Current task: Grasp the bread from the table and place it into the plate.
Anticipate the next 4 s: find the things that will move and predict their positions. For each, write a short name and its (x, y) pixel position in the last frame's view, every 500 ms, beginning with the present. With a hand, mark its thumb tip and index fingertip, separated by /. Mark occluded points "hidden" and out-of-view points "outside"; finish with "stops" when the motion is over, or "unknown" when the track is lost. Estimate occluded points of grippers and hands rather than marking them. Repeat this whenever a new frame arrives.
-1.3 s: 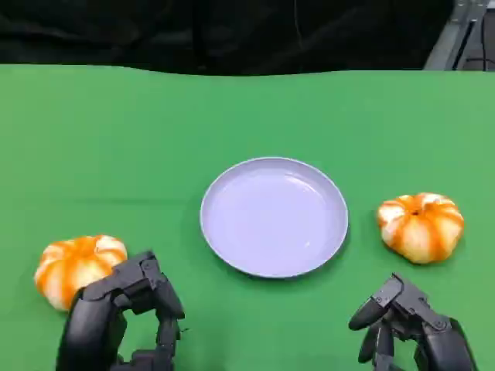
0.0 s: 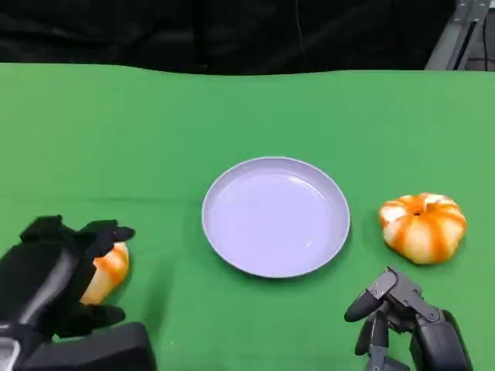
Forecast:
orange striped bread bun: (80, 273) (87, 267) (93, 260) (150, 230) (219, 193) (258, 210) (275, 231) (278, 236) (278, 236)
left robot hand: (124, 314)/(133, 233) (119, 299)/(124, 235) (114, 284)/(115, 238) (159, 256)/(169, 209) (217, 224)/(240, 173) (251, 246)/(280, 186) (267, 246)/(291, 166) (243, 259)/(250, 180) (180, 287)/(200, 266)
right robot hand: (381, 315)/(346, 318) (381, 317)/(346, 320) (381, 320)/(346, 322) (380, 319)/(345, 321) (380, 317)/(345, 319) (377, 317)/(342, 322) (377, 318)/(344, 322) (375, 318)/(342, 323) (375, 321)/(342, 327)

